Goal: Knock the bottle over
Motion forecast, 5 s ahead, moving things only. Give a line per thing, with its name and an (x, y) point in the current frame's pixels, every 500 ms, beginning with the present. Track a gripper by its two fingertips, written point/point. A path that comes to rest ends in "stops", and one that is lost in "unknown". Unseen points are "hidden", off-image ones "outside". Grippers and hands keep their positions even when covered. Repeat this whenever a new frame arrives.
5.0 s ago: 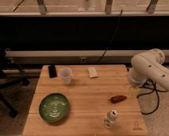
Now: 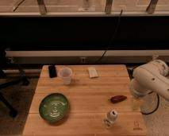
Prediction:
robot's right gripper: (133, 109)/(128, 88) (132, 108)/(128, 92) (130, 106)/(129, 100) (127, 111)/(126, 106) (124, 113)/(122, 108) (120, 112)/(119, 107) (119, 112)/(117, 107) (118, 111)/(116, 106) (117, 110)/(115, 105) (117, 110)/(115, 105) (116, 111)/(115, 106)

